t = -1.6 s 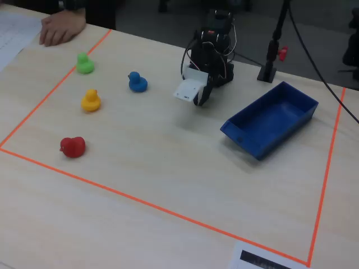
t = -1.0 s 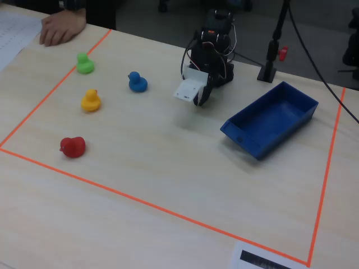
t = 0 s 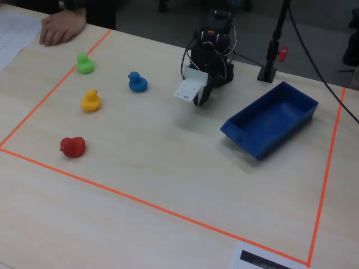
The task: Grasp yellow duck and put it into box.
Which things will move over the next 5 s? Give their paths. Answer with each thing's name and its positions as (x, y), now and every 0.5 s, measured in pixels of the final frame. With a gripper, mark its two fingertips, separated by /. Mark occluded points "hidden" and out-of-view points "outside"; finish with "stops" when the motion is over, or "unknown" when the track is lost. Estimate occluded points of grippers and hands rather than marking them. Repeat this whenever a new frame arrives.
gripper: (198, 106)/(198, 106) (198, 106)/(198, 106) (198, 106)/(198, 106) (185, 93)/(189, 94) (136, 93)/(148, 103) (114, 87)/(115, 99) (128, 94)/(133, 108) (90, 93)/(89, 106) (84, 91)/(82, 103) (86, 89)/(84, 102) (95, 97)/(94, 110)

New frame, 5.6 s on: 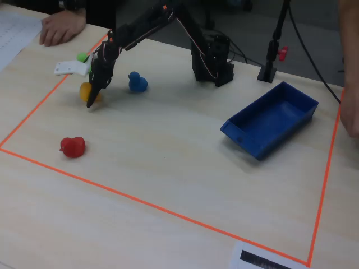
yellow rubber duck: (90, 92) (91, 94) (114, 83) (162, 76) (208, 75) hidden hidden hidden (269, 129) stops
gripper: (89, 96)/(85, 107) (87, 97)/(87, 100) (100, 85)/(100, 86) (174, 78)/(175, 80) (214, 81)/(217, 82) (255, 93)/(259, 94) (273, 119)/(277, 120) (266, 126)/(280, 129) (255, 114)/(269, 116) (203, 88)/(203, 88) (199, 101)/(199, 101)

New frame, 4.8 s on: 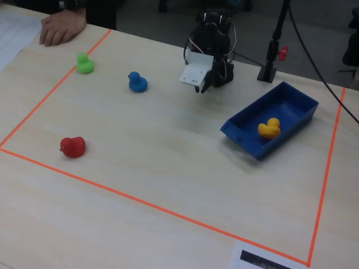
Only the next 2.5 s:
gripper: (199, 93)/(199, 93) (199, 106)/(199, 106) stops

